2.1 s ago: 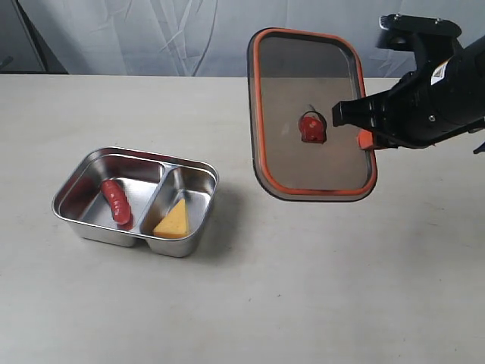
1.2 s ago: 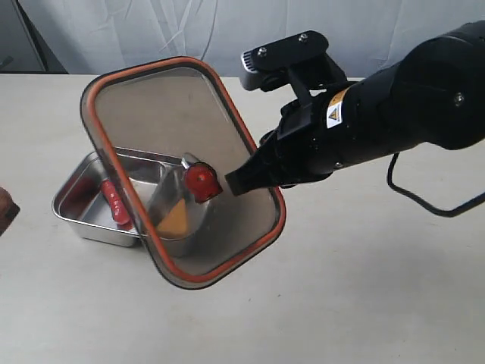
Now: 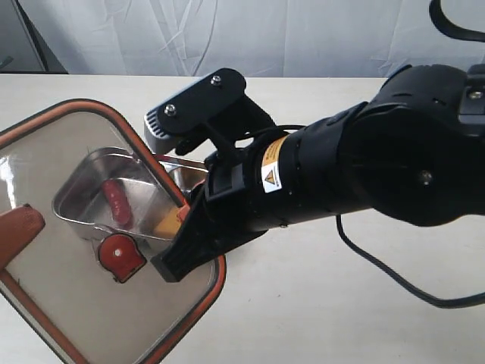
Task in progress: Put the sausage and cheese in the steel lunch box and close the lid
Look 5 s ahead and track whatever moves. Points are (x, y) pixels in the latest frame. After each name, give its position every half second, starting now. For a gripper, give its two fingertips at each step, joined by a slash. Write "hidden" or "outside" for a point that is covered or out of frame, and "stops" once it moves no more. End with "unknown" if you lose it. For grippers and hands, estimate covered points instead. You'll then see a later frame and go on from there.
transparent lid with orange seal: (89, 241) (67, 199) (34, 135) (0, 87) (31, 94) (71, 109) (99, 153) (117, 176) (123, 175) (124, 167) (125, 160)
robot's left gripper: (5, 201)/(3, 198) outside outside outside outside (53, 84)/(59, 99) (113, 149)/(116, 160) (137, 163)/(141, 173) (136, 163)/(141, 173) (149, 147)/(153, 158) (136, 135)/(142, 146)
robot's right gripper: (182, 223)/(192, 214) (163, 230)/(199, 196) (233, 118)/(276, 94) (247, 112)/(291, 90) (247, 112)/(290, 89) (251, 111)/(294, 87) (258, 119)/(300, 93) (259, 119)/(301, 93) stops

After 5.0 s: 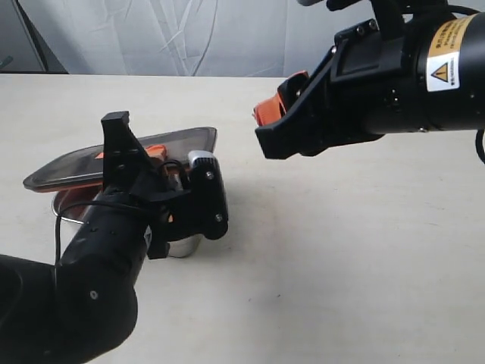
transparent lid with orange seal: (125, 160) (133, 169) (134, 173) (121, 170) (126, 172) (132, 173) (135, 179) (137, 185) (139, 191) (139, 192) (140, 196)
robot's left gripper: (136, 135)/(142, 146) (154, 157)/(158, 168) (151, 153)/(156, 164) (135, 147)/(138, 158) (139, 143)/(142, 154) (150, 159)/(153, 169) (155, 165)/(158, 175) (157, 166)/(162, 183) (155, 163)/(168, 201) (147, 167)/(162, 210) (149, 169)/(164, 214)
robot's right gripper: (261, 116)/(304, 92) (305, 85)/(349, 73) (325, 41)/(370, 37) (324, 61)/(367, 58) (326, 67)/(369, 64) (329, 74)/(372, 70) stops

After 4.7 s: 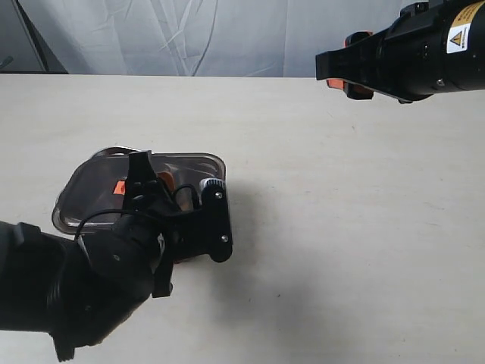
transparent lid with orange seal: (139, 194) (140, 197) (140, 199) (141, 203) (143, 207) stops
steel lunch box: (139, 204) (140, 206) (140, 208) (142, 212) (144, 214) stops
robot's left gripper: (148, 169)/(163, 213) (150, 172)/(164, 218) (153, 178)/(166, 225) (154, 187)/(167, 235) (153, 194)/(166, 243) (157, 203)/(169, 254) (154, 219)/(165, 254) (109, 149)/(109, 149) (8, 192)/(9, 192) outside (18, 252)/(18, 252)
robot's right gripper: (329, 75)/(372, 72) (329, 75)/(372, 71) (329, 75)/(372, 71) (329, 75)/(372, 71) (329, 74)/(372, 70) (329, 73)/(371, 70) (329, 73)/(371, 70) (328, 73)/(371, 69) (332, 83)/(375, 78) (353, 100)/(353, 100) (313, 112)/(313, 112)

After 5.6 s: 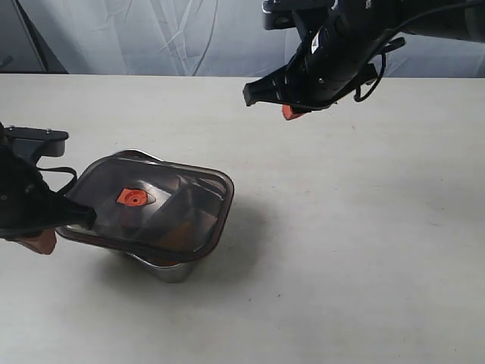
robot's left gripper: (37, 239)/(37, 239) (43, 227)/(43, 227) (42, 221)/(42, 221) (40, 220)/(40, 220) (40, 219)/(41, 219) (41, 216)/(41, 216) (39, 214)/(40, 214) (35, 214)/(35, 214) (32, 214)/(33, 214) (28, 192)/(28, 192) (24, 201)/(24, 201)
robot's right gripper: (288, 112)/(289, 112) (285, 103)/(286, 102) (284, 148)/(284, 148) (260, 159)/(260, 159) (241, 179)/(241, 179) (239, 191)/(239, 191) (239, 186)/(239, 186) (233, 198)/(233, 198) (232, 200)/(232, 200) (230, 202)/(230, 202) (227, 202)/(227, 202)

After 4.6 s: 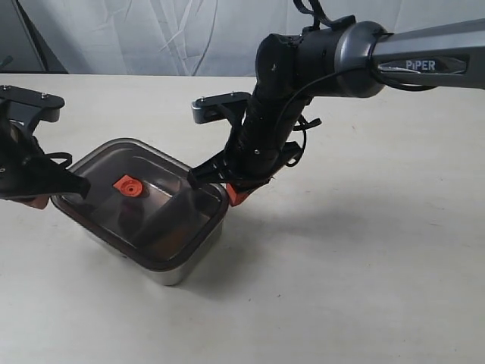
robot's left gripper: (26, 195)/(27, 195) (25, 198)/(26, 198) (25, 197)/(25, 197) (29, 201)/(29, 201) (26, 182)/(26, 182) (47, 150)/(48, 150) (61, 165)/(61, 165) (67, 180)/(67, 180) (70, 186)/(70, 186) (80, 185)/(80, 185) (82, 187)/(82, 187)
robot's right gripper: (230, 202)/(230, 202) (228, 201)/(228, 201) (252, 170)/(252, 170) (252, 168)/(252, 168) (251, 162)/(251, 162) (203, 166)/(203, 166) (194, 197)/(194, 197) (196, 214)/(196, 214) (196, 219)/(196, 219) (198, 222)/(198, 222) (198, 224)/(198, 224)

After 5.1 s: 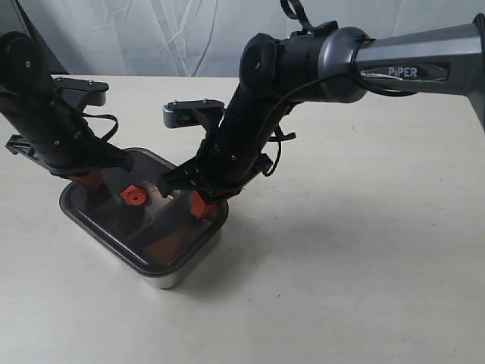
robot's left gripper: (82, 183)/(82, 183) (7, 32)/(7, 32) outside outside outside outside outside outside outside outside outside
robot's right gripper: (197, 219)/(197, 219) (211, 104)/(211, 104) (277, 151)/(277, 151) (285, 145)/(285, 145) outside outside outside outside outside stops

